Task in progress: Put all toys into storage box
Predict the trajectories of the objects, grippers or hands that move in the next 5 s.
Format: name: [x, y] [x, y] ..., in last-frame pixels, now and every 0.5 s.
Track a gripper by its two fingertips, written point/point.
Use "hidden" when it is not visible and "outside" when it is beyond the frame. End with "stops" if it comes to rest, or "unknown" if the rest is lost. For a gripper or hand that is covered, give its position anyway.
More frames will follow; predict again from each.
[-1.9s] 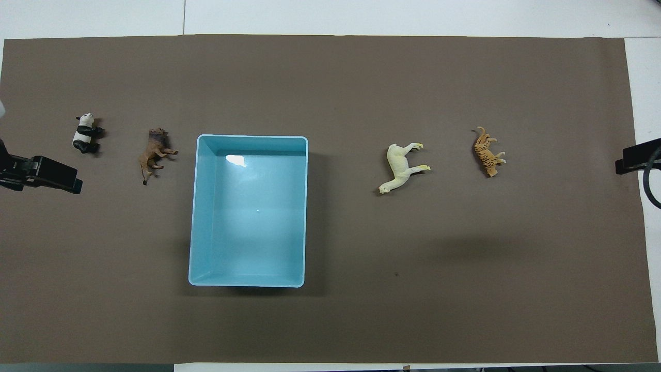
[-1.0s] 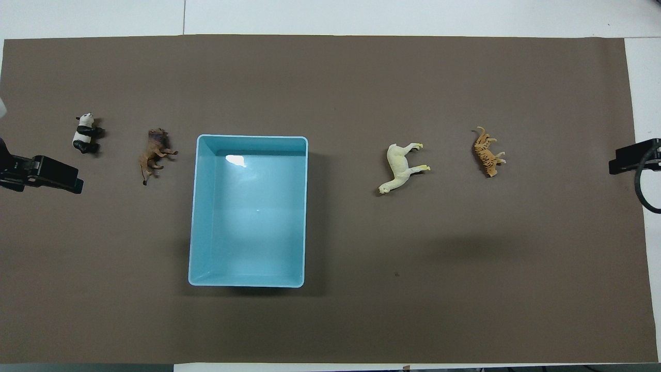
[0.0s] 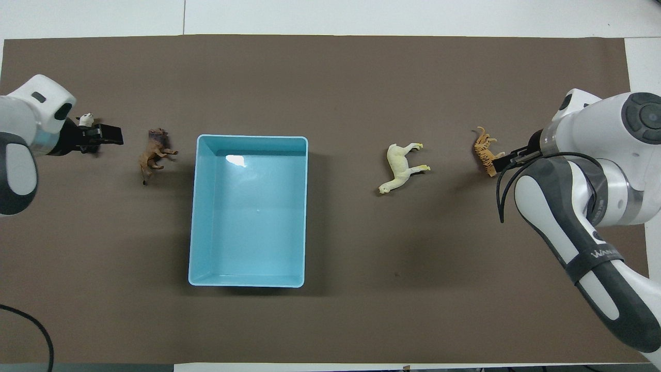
brown toy lion: [155, 152] [155, 152] [155, 152] [155, 152] [152, 152] [153, 152] [216, 177] [261, 202] hidden [287, 217] [287, 217]
orange toy tiger: [487, 153] [487, 153] [487, 153] [487, 153] [487, 152] [497, 134] [521, 116] [453, 140] [335, 180] hidden hidden
robot's left gripper: [115, 139]/[74, 145] [151, 143]/[114, 145] [163, 136]/[127, 138] [165, 134]/[130, 137] [160, 133]/[145, 136] [153, 125]/[136, 130] [238, 164]/[218, 173] [203, 152]/[162, 167] [68, 116]/[23, 126] [84, 119]/[43, 126] [88, 111]/[50, 118]
robot's right gripper: [537, 150]/[500, 164] [518, 147]/[486, 163] [506, 148]/[475, 165] [501, 148]/[474, 163] [488, 153]/[478, 158] [493, 143]/[482, 149] [525, 117]/[511, 122] [495, 119]/[479, 122] [331, 159]/[314, 159] [263, 190]/[249, 190] [268, 207]/[236, 207]

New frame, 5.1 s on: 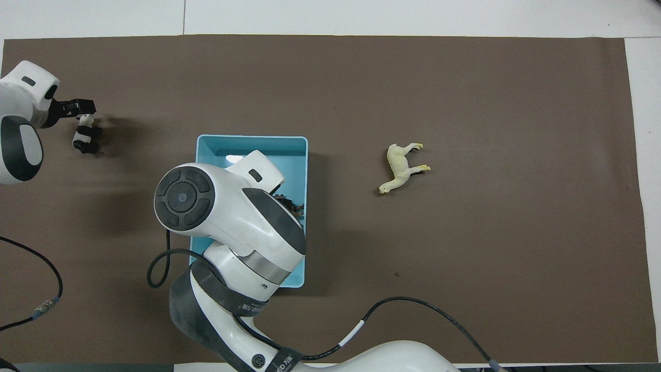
black and white toy panda: [85, 133] [85, 133] [85, 133] [84, 129] [181, 142] [241, 159] [254, 162] [255, 161] hidden hidden hidden
cream toy horse: [402, 167] [402, 167] [402, 167] [402, 167] [402, 167] [399, 166] [379, 164] [322, 161] [275, 179] [258, 188] hidden
robot's left gripper: [87, 108]/[49, 115] [91, 111]/[55, 117] [91, 116]/[77, 118] [93, 111]/[81, 115] [174, 118]/[162, 125] [248, 159]/[217, 178] [215, 156]/[176, 176] [163, 174]/[115, 188] [143, 187]/[92, 198] [97, 187]/[47, 193] [103, 190]/[54, 191]
robot's right gripper: [277, 207]/[238, 206] [367, 144]/[320, 142] [416, 145]/[376, 145] [423, 161]/[387, 164] [418, 158]/[382, 162] [407, 160]/[388, 162] [392, 153]/[375, 155] [301, 150]/[281, 151] [259, 185]/[241, 187] [265, 184]/[235, 187] [289, 167]/[246, 167]

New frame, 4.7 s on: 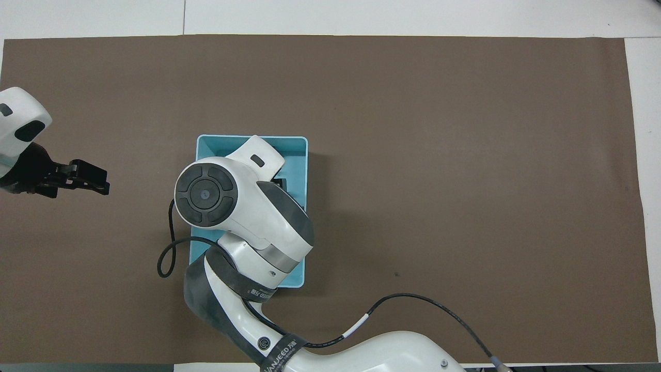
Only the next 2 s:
robot's left gripper: [103, 188]/[54, 192] [105, 191]/[56, 192] [111, 190]/[62, 190] [101, 184]/[49, 182] [106, 182]/[56, 177]
robot's right gripper: [271, 185]/[229, 187] [339, 125]/[292, 122] [498, 77]/[447, 80] [578, 105]/[528, 108] [651, 139]/[597, 140]

